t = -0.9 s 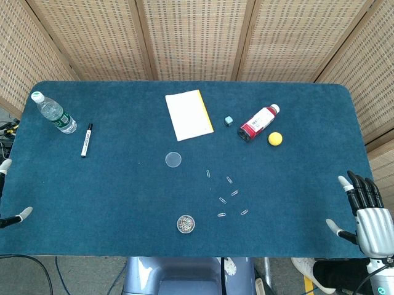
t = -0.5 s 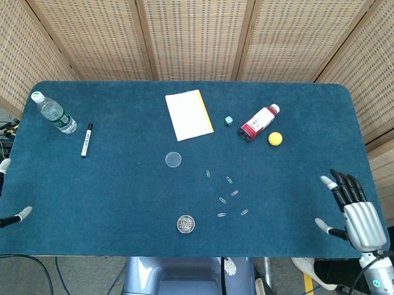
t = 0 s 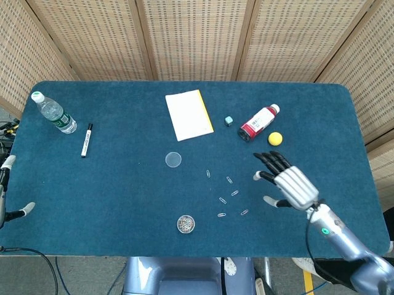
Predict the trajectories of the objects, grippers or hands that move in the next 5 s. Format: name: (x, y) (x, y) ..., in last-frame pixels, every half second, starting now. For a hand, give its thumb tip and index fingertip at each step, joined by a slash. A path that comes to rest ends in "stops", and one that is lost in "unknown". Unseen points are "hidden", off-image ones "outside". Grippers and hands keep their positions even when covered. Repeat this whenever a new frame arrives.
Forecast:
left robot hand: (33, 204)/(14, 157) (34, 203)/(15, 157) (35, 203)/(17, 157) (36, 203)/(18, 157) (36, 203)/(18, 156) (37, 203)/(20, 157) stops
right robot hand: (265, 198)/(255, 178) (236, 195)/(226, 184) (237, 199)/(228, 189) (236, 198)/(230, 189) (235, 197)/(230, 189) (235, 197)/(230, 190) (235, 196)/(232, 192) (232, 193)/(230, 190) (217, 203)/(215, 200) (197, 224)/(195, 221) (190, 226)/(187, 224)

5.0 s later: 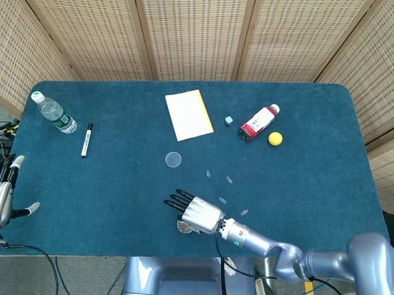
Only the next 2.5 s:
left robot hand: (38, 204)/(23, 157) (37, 203)/(20, 157) (37, 203)/(20, 157) (36, 206)/(20, 159) (36, 208)/(19, 161) (35, 210)/(18, 163)
right robot hand: (190, 226)/(187, 224) (185, 227)/(182, 225) (185, 226)/(179, 222) (228, 217)/(224, 201) (270, 207)/(269, 180) (312, 197)/(314, 159)

